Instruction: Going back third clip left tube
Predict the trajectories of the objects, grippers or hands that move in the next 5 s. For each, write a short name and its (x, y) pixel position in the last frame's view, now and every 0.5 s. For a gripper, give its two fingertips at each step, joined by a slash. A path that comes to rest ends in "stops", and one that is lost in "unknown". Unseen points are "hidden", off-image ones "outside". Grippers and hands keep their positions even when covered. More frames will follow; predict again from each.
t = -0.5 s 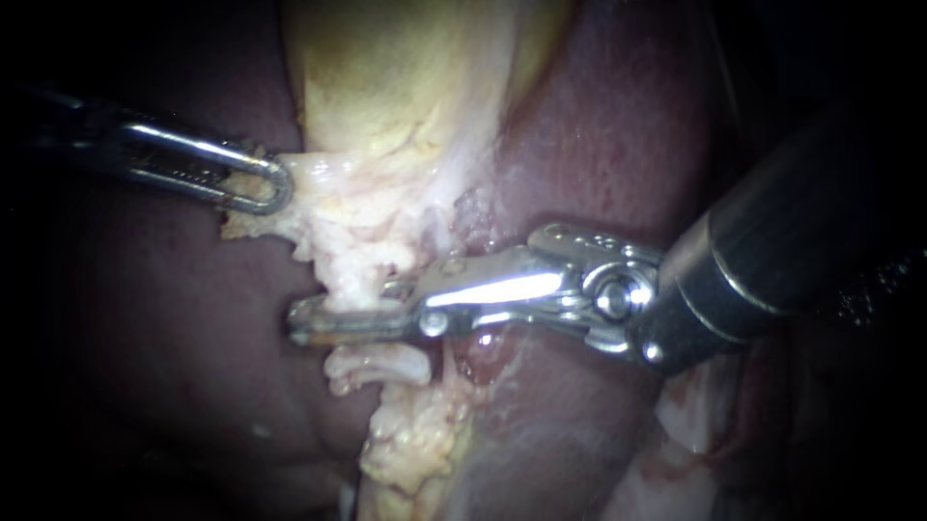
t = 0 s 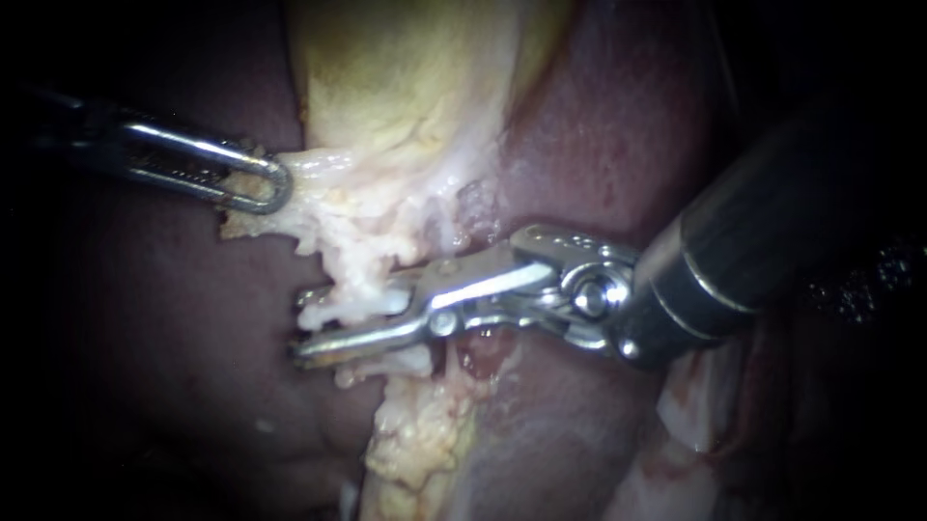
white surgical clip: (355, 305) (360, 288) (365, 270) (374, 263) (375, 277) (370, 282) stops
right gripper: (298, 300)/(291, 352) (316, 276)/(308, 333) (334, 252)/(326, 315) (356, 239)/(349, 308) (388, 243)/(383, 312) (393, 247)/(389, 322) (361, 255)/(354, 333) (369, 259)/(363, 340) (438, 258)/(439, 345) (510, 263)/(517, 357) (536, 266)/(547, 357)

